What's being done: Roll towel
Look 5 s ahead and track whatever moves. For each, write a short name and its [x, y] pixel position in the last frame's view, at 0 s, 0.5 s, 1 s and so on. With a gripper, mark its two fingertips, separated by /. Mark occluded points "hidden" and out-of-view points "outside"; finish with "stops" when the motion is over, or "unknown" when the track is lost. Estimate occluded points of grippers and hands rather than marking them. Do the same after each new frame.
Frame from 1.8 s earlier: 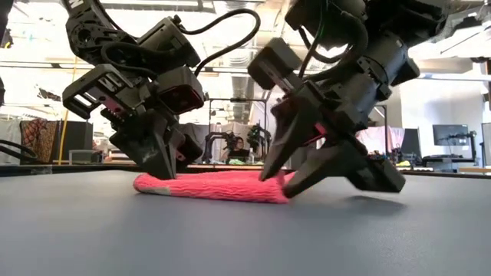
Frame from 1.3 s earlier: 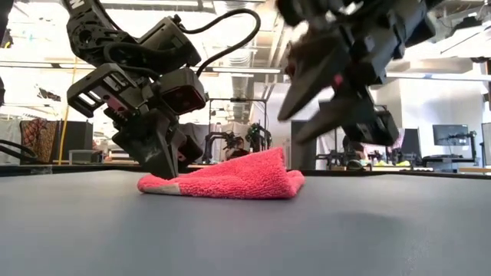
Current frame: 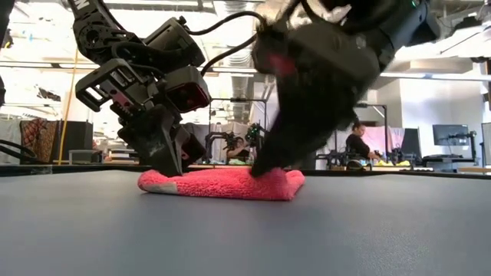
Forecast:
pink towel: [222, 183] [233, 185] [244, 187] [254, 188] [256, 184] [257, 183] [254, 183] [241, 185] stops
robot's left gripper: [178, 173]/[178, 173] [182, 168]/[182, 168] [173, 146]/[173, 146] [168, 117]/[168, 117] [183, 135]/[169, 130] [182, 170]/[153, 164] [191, 177]/[180, 174] [153, 176]/[153, 176] [161, 200]/[161, 200] stops
robot's right gripper: [246, 186]/[253, 188] [254, 208]/[263, 211] [260, 212]/[261, 213] [256, 200]/[257, 201] [269, 213]/[270, 214] [270, 217]/[271, 218] [272, 219]/[273, 220] [274, 222]/[276, 225] [288, 242]/[295, 250] [288, 207]/[304, 224] [305, 147]/[318, 165]

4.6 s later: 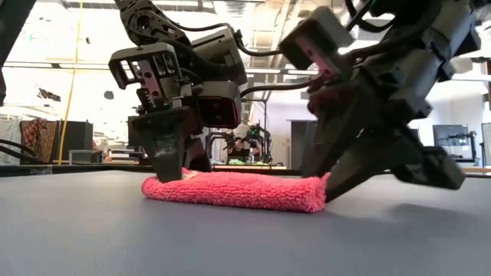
pink towel: [239, 190] [241, 187] [243, 184] [244, 182] [245, 182] [245, 182] [245, 183] [242, 186] [249, 186] [256, 186] [264, 187]
robot's left gripper: [159, 199]/[159, 199] [158, 197]/[158, 197] [163, 195]/[163, 195] [162, 194]/[162, 194] [162, 193]/[162, 193] [163, 193]/[163, 193] [163, 193]/[163, 193] [159, 191]/[159, 191] [161, 187]/[157, 175] [179, 130]/[169, 116] [164, 150]/[141, 143]
robot's right gripper: [297, 201]/[313, 217] [294, 118]/[304, 137] [291, 117]/[290, 129] [282, 142]/[279, 152] [305, 95]/[296, 113] [318, 92]/[294, 132] [304, 166]/[279, 170] [270, 215]/[273, 207] [292, 233]/[296, 232] [299, 238]/[300, 238] [298, 241]/[299, 242]

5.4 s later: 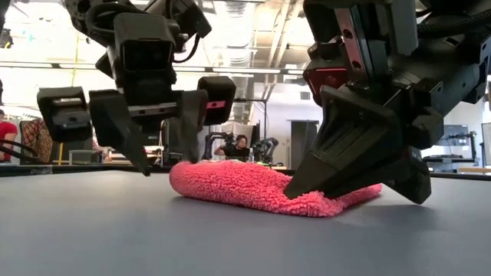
pink towel: [270, 189] [272, 189] [273, 189] [270, 190] [272, 190] [272, 190] [267, 189] [238, 185] [232, 186] [231, 183] [232, 181]
robot's left gripper: [192, 159]/[151, 167] [208, 163]/[163, 178] [236, 141]/[202, 157] [193, 164]/[147, 180] [201, 193]/[157, 211] [196, 203]/[176, 211] [145, 213]/[145, 213] [126, 185]/[126, 185] [120, 196]/[119, 192] [129, 193]/[125, 185] [148, 96]/[139, 88]
robot's right gripper: [295, 241]/[296, 242] [296, 243]/[298, 244] [296, 243]/[297, 245] [296, 243]/[298, 245] [293, 239]/[295, 241] [292, 234]/[293, 236] [292, 231]/[294, 233] [286, 239]/[288, 241] [275, 236]/[278, 238] [282, 243]/[284, 245] [277, 240]/[279, 242]

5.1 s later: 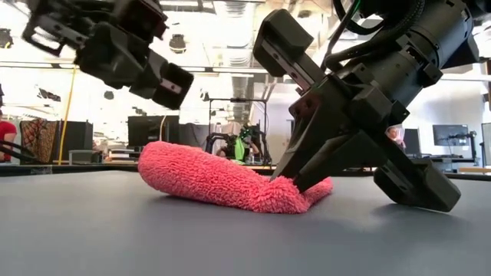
pink towel: [232, 181] [232, 181] [234, 183] [237, 184] [240, 185] [246, 180] [252, 177] [253, 179] [254, 180] stops
robot's left gripper: [154, 80]/[142, 73] [140, 115]/[139, 114] [172, 180]/[172, 180] [175, 186]/[175, 186] [179, 181]/[179, 181] [180, 179]/[180, 179] [181, 179]/[181, 179] [182, 172]/[182, 172] [203, 103]/[203, 103] [183, 86]/[177, 82] [165, 141]/[131, 144]
robot's right gripper: [276, 239]/[279, 242] [274, 240]/[277, 242] [274, 239]/[277, 242] [264, 222]/[276, 233] [270, 192]/[296, 217] [300, 117]/[323, 149] [291, 144]/[288, 153] [289, 202]/[293, 200] [288, 215]/[293, 215] [287, 218]/[287, 218] [281, 215]/[282, 216]

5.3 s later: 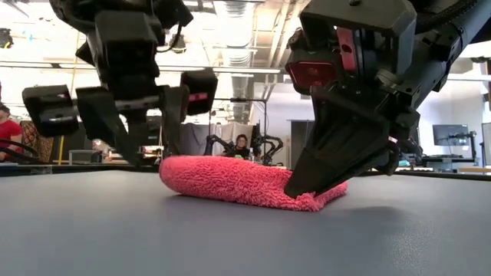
pink towel: [251, 182] [258, 186] [269, 186] [220, 178] [218, 182] [222, 173] [221, 177] [219, 182] [218, 182] [206, 176] [202, 174]
robot's left gripper: [179, 152]/[145, 160] [195, 187]/[169, 193] [172, 214]/[170, 214] [133, 171]/[132, 171] [132, 188]/[125, 178] [177, 94]/[166, 83] [210, 149]/[210, 148] [206, 184]/[206, 184] [188, 194]/[188, 194] [173, 189]/[173, 189] [172, 190]/[172, 190]
robot's right gripper: [280, 213]/[281, 214] [284, 215]/[286, 216] [291, 218]/[293, 219] [276, 205]/[279, 208] [272, 218]/[275, 221] [273, 221]/[276, 223] [268, 219]/[271, 221] [245, 203]/[253, 209] [244, 202]/[254, 211] [240, 151]/[269, 181] [239, 102]/[241, 123]

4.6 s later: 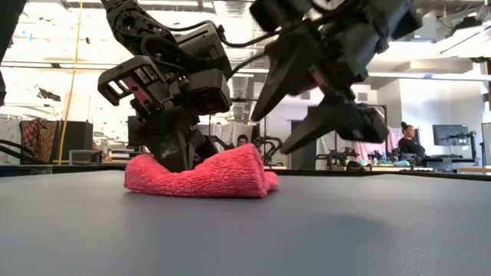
pink towel: [203, 175] [201, 174] [200, 174] [200, 175] [195, 177] [189, 178] [185, 178] [183, 178] [185, 179] [188, 179] [193, 178]
robot's left gripper: [169, 191]/[169, 191] [174, 189]/[174, 189] [176, 187]/[176, 187] [176, 187]/[176, 187] [170, 187]/[170, 187] [159, 173]/[159, 173] [158, 163]/[158, 163] [115, 161]/[115, 161] [126, 123]/[126, 123] [111, 128]/[95, 124] [129, 184]/[89, 186]
robot's right gripper: [245, 133]/[273, 165] [233, 107]/[232, 121] [230, 125]/[228, 131] [224, 156]/[221, 159] [225, 171]/[228, 171] [221, 207]/[229, 201] [242, 223]/[245, 220] [214, 199]/[215, 201] [212, 195]/[214, 199] [208, 192]/[211, 196] [207, 190]/[210, 194]

